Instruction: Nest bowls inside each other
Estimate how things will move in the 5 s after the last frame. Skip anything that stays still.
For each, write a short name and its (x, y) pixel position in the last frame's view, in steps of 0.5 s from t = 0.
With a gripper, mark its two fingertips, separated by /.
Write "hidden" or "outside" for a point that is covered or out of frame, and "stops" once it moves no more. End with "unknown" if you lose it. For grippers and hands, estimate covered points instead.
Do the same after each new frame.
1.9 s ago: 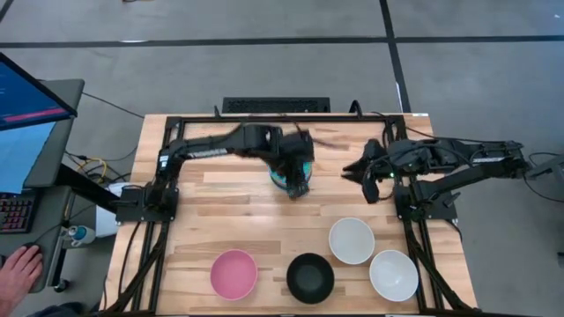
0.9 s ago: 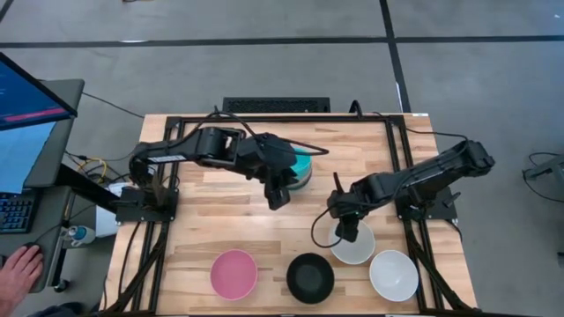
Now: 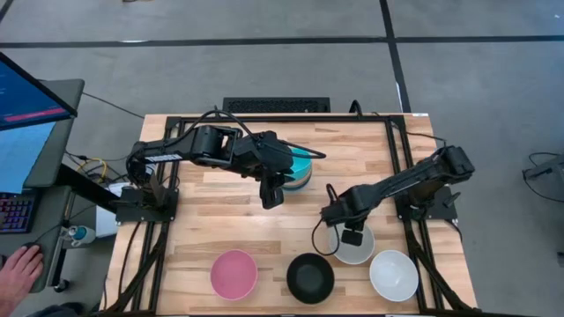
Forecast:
pale grey bowl: (352, 240) (354, 235) (342, 217) (321, 190) (299, 162) (289, 158) (288, 164) (287, 167) (287, 170) stops
teal bowl: (290, 163) (290, 163) (290, 163) (290, 163) (290, 163) (290, 164) (289, 168) (288, 171) (287, 175) (288, 178) (288, 180)
robot's left gripper: (292, 174)/(293, 179) (292, 174)/(293, 179) (279, 154)/(280, 159) (275, 158)/(275, 161) (271, 128)/(271, 128) (265, 117)/(265, 118) (269, 116)/(269, 117) (262, 119)/(262, 119) stops
robot's right gripper: (354, 225)/(355, 218) (354, 222)/(354, 221) (357, 174)/(357, 174) (333, 148)/(333, 148) (308, 141)/(308, 141) (295, 140)/(295, 140) (295, 145)/(296, 143) (296, 145)/(297, 141) (292, 151)/(293, 147) (293, 158)/(294, 153) (292, 161)/(296, 151)

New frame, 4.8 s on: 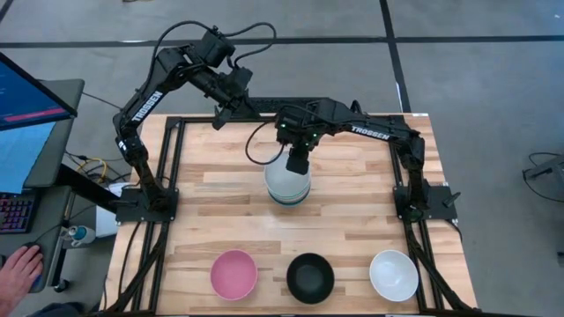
pale grey bowl: (287, 174) (287, 175) (286, 175) (286, 185) stops
robot's left gripper: (259, 119)/(259, 119) (259, 119)/(259, 119) (259, 119)/(259, 119) (260, 118)/(260, 118) (259, 119)/(258, 119) (241, 148)/(241, 149) (235, 175)/(235, 175) (246, 213)/(245, 213) (242, 231)/(242, 232) (233, 251)/(233, 251) (226, 253)/(226, 253)
robot's right gripper: (293, 157)/(294, 149) (291, 157)/(294, 151) (291, 158)/(292, 157) (288, 170)/(289, 162) (294, 175)/(297, 164) (330, 179)/(333, 168) (348, 217)/(351, 209) (341, 240)/(344, 231) (338, 254)/(340, 245) (316, 242)/(320, 233) (301, 249)/(305, 241)

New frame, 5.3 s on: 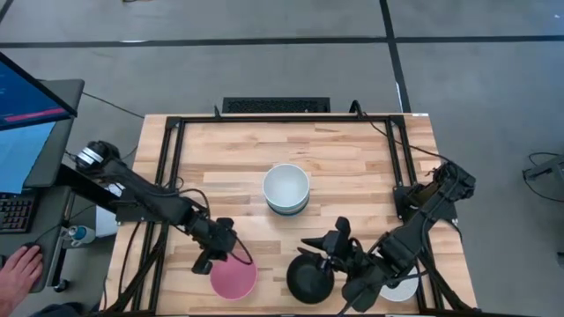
pink bowl: (234, 275) (234, 275) (234, 275) (241, 263) (277, 186) (287, 190) (293, 190) (293, 188) (288, 188) (289, 191) (290, 195)
robot's left gripper: (227, 259)/(227, 260) (239, 250)/(237, 255) (242, 252)/(241, 257) (250, 242)/(250, 242) (277, 168)/(277, 168) (287, 179)/(287, 179) (290, 171)/(291, 173) (292, 168)/(294, 171) (285, 165)/(286, 169) (285, 168)/(286, 172) (289, 173)/(290, 176)
robot's right gripper: (297, 248)/(301, 239) (296, 247)/(300, 239) (296, 247)/(300, 238) (304, 244)/(308, 235) (335, 245)/(339, 236) (342, 229)/(347, 220) (346, 234)/(350, 225) stops

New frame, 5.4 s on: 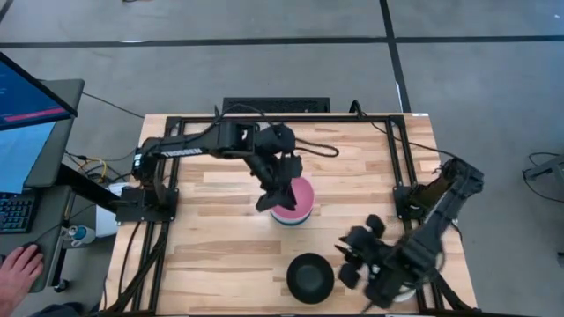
black bowl: (310, 278) (308, 275) (305, 272) (306, 253) (303, 199) (291, 197) (288, 200) stops
robot's left gripper: (295, 203)/(294, 208) (295, 186)/(292, 194) (282, 172)/(279, 181) (278, 170)/(275, 178) (277, 162)/(275, 170) (276, 156)/(274, 165) (265, 148)/(264, 157) (265, 148)/(263, 157) (264, 148)/(263, 156) (265, 192)/(260, 200) (278, 191)/(274, 200)
robot's right gripper: (336, 246)/(340, 239) (322, 258)/(326, 252) (316, 255)/(318, 252) (315, 242)/(315, 242) (320, 177)/(320, 177) (304, 175)/(306, 173) (299, 187)/(303, 181) (299, 194)/(303, 188) (326, 235)/(329, 228) (338, 250)/(341, 243) (377, 280)/(378, 278)

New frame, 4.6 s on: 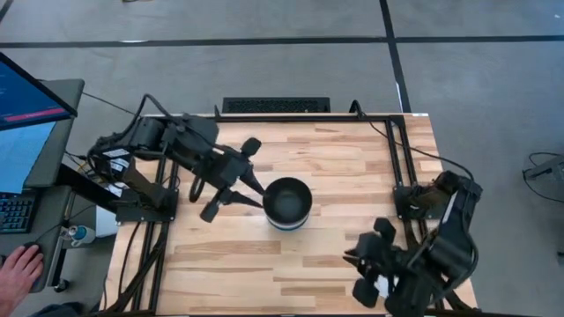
white bowl: (394, 276) (394, 276) (394, 276) (394, 276) (394, 276) (394, 276) (394, 274) (392, 268) (376, 241) (343, 194) (313, 167)
robot's left gripper: (268, 198)/(263, 206) (280, 190)/(276, 199) (285, 187)/(282, 196) (284, 190)/(280, 199) (282, 195)/(278, 204) (282, 195)/(277, 204) (282, 194)/(278, 203) (284, 191)/(279, 200) (283, 191)/(279, 200) (251, 154)/(248, 164) (230, 130)/(229, 138)
robot's right gripper: (343, 258)/(345, 253) (387, 283)/(388, 281) (405, 290)/(405, 287) (391, 282)/(394, 276) (385, 303)/(394, 289) (379, 301)/(387, 289) (377, 293)/(385, 282) (375, 285)/(376, 284) (368, 263)/(368, 263) (330, 225)/(330, 224) (305, 182)/(305, 182)

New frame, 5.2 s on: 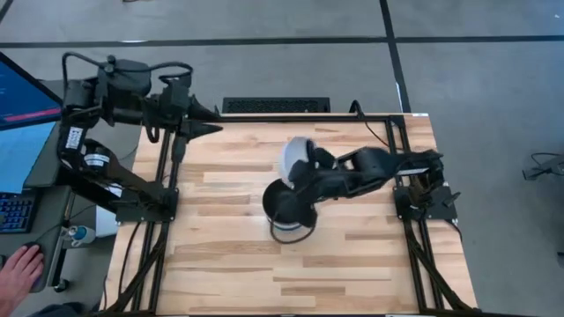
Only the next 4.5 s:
white bowl: (301, 162) (291, 185) (290, 194) stops
robot's left gripper: (223, 121)/(223, 129) (216, 115)/(216, 123) (216, 115)/(216, 123) (216, 117)/(216, 125) (216, 119)/(216, 127) (209, 121)/(210, 128) (176, 126)/(176, 132) (136, 140)/(135, 146) (169, 165)/(167, 171) (194, 181)/(191, 187)
robot's right gripper: (293, 187)/(293, 187) (285, 207)/(285, 207) (283, 226)/(284, 223) (280, 219)/(283, 212) (286, 223)/(288, 215) (316, 207)/(318, 199) (369, 180)/(367, 170) (412, 165)/(408, 155) (406, 190)/(400, 182) (404, 208)/(397, 200)

